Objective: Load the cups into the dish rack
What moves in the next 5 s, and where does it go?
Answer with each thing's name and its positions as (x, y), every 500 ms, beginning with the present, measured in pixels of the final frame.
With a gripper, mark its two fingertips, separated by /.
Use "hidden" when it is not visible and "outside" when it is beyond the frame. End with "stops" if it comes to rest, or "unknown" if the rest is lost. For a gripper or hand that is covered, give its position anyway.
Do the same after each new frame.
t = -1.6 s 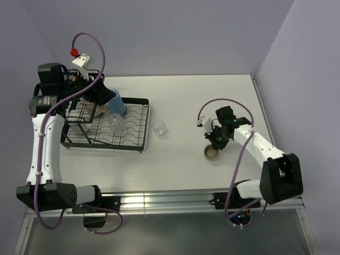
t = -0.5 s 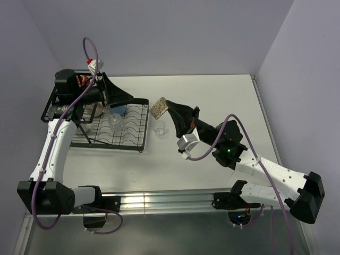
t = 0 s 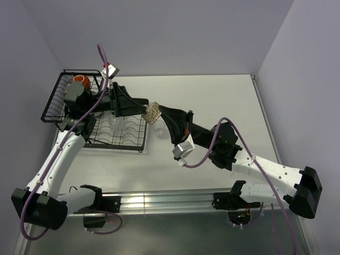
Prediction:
speckled beige cup: (152, 113) (151, 116) (150, 118) (144, 109) (111, 92) (75, 92) (70, 101) (74, 100) (77, 99) stops
robot's left gripper: (148, 110)/(146, 110) (153, 114)/(152, 116) (154, 114)/(153, 116) (151, 112)/(150, 114) (97, 68)/(108, 68) (65, 89)/(81, 88) (62, 97)/(78, 97) (67, 97)/(82, 97) (71, 96)/(85, 96) (71, 96)/(86, 96) (67, 93)/(86, 93)
robot's right gripper: (157, 108)/(157, 108) (155, 112)/(155, 112) (155, 112)/(155, 112) (153, 117)/(159, 104) (155, 118)/(163, 99) (162, 108)/(172, 89) (162, 108)/(172, 89) (163, 110)/(171, 91) (163, 111)/(171, 92) stops

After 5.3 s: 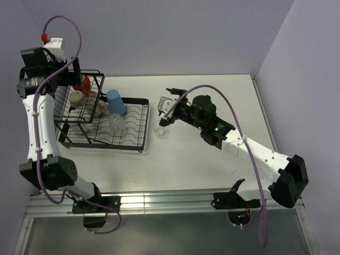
clear glass cup: (159, 128) (159, 128) (159, 128) (160, 122) (163, 105) (157, 88) (143, 99) (133, 110) (132, 112) (130, 110) (101, 94)
robot's left gripper: (61, 76)/(82, 77) (65, 64)/(89, 69) (70, 68)/(93, 72) (72, 70)/(94, 74) (81, 73)/(100, 77) (98, 78)/(111, 80) (117, 99)/(118, 97) (125, 105)/(124, 105) (131, 110)/(130, 109) (128, 108)/(128, 108) (96, 79)/(103, 79)
robot's right gripper: (159, 109)/(166, 89) (155, 113)/(162, 101) (158, 128)/(165, 120) (161, 127)/(163, 125) (166, 98)/(166, 98) (158, 86)/(159, 85) (151, 97)/(151, 97) (138, 111)/(138, 111) (138, 113)/(138, 113) (135, 116)/(141, 110) (136, 117)/(149, 103)

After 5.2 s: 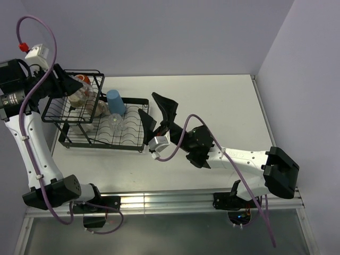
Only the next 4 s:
clear glass cup: (81, 90) (77, 95) (72, 101) (68, 107) (70, 109) stops
robot's left gripper: (73, 85)/(82, 84) (60, 98)/(70, 97) (58, 99)/(69, 99) (61, 103)/(71, 102) (62, 106)/(72, 106) (62, 108)/(75, 107) (55, 106)/(77, 105) (79, 67)/(102, 73) (140, 82)/(157, 90)
robot's right gripper: (138, 109)/(151, 93) (148, 105)/(159, 87) (154, 105)/(165, 86) (155, 105)/(166, 87) (155, 106)/(166, 88) (155, 106)/(166, 88) (157, 106)/(168, 88) (177, 79)/(195, 66) (209, 83)/(229, 78)

